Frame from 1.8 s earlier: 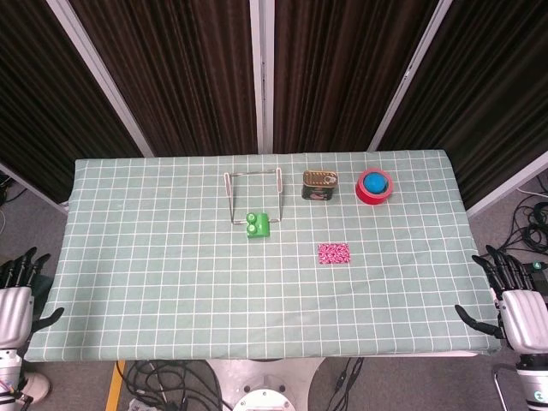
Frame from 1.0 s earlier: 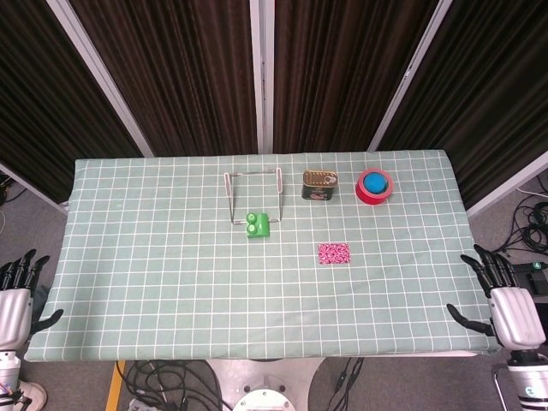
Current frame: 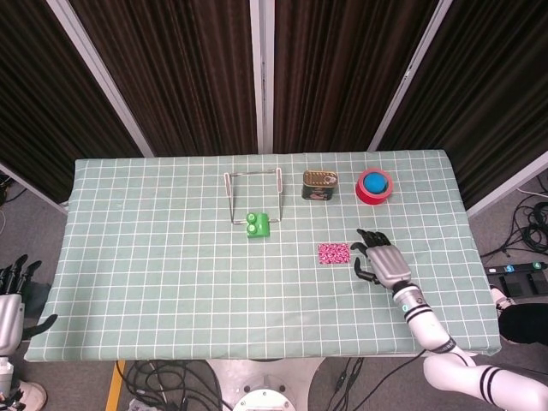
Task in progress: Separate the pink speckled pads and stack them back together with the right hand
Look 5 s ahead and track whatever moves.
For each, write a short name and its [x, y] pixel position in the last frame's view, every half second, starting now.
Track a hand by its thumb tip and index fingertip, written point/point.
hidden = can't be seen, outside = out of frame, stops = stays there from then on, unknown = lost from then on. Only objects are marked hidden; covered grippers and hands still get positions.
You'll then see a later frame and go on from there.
pink speckled pad: [334, 253] [334, 253] [334, 253] [335, 266] [337, 277] [337, 281] stops
pink speckled pad: [334, 253] [334, 253] [334, 253] [334, 256] [335, 259] [334, 257] [334, 256] [340, 256] [350, 256] [354, 257] [355, 257]
right robot hand: [357, 259]/[351, 248] [344, 256]/[340, 247] [337, 258]/[334, 248] [341, 268]/[338, 258] [342, 275]/[339, 265] [335, 280]/[331, 269] [332, 275]/[328, 265] [341, 270]/[339, 259] [360, 270]/[359, 257] [354, 269]/[353, 257] [352, 269]/[351, 257]

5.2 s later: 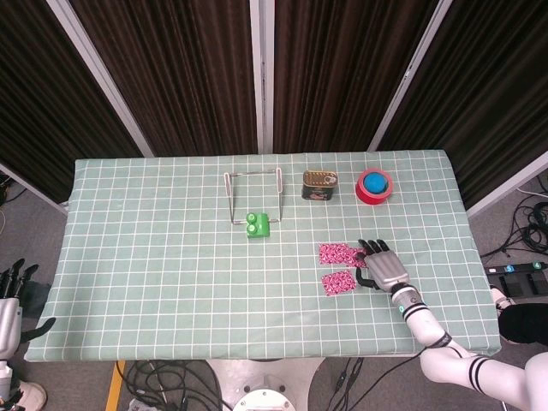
pink speckled pad: [356, 257] [358, 257] [369, 255] stops
pink speckled pad: [334, 253] [334, 253] [334, 253] [334, 253] [334, 253] [334, 253] [335, 253] [337, 256] [337, 283] stops
right robot hand: [358, 269]/[356, 257] [359, 267]/[356, 255] [356, 267]/[354, 257] [348, 270]/[347, 245] [341, 266]/[337, 240] [339, 266]/[335, 240] [340, 265]/[337, 241] [344, 265]/[340, 244] [345, 292]/[337, 269] stops

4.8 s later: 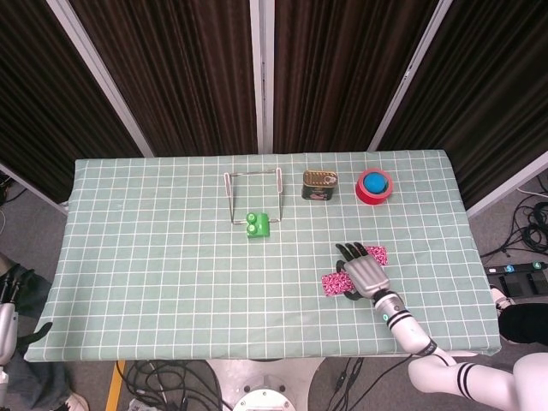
pink speckled pad: [372, 255] [372, 255] [372, 255] [372, 255] [372, 255] [369, 254] [353, 264] [335, 279] stops
right robot hand: [344, 293]/[338, 271] [345, 292]/[338, 269] [350, 286]/[343, 260] [361, 275]/[357, 248] [367, 268]/[366, 243] [365, 266]/[365, 243] [351, 276]/[348, 252] [336, 292]/[329, 268] [337, 294]/[330, 269] [346, 289]/[339, 261] [378, 271]/[375, 236]

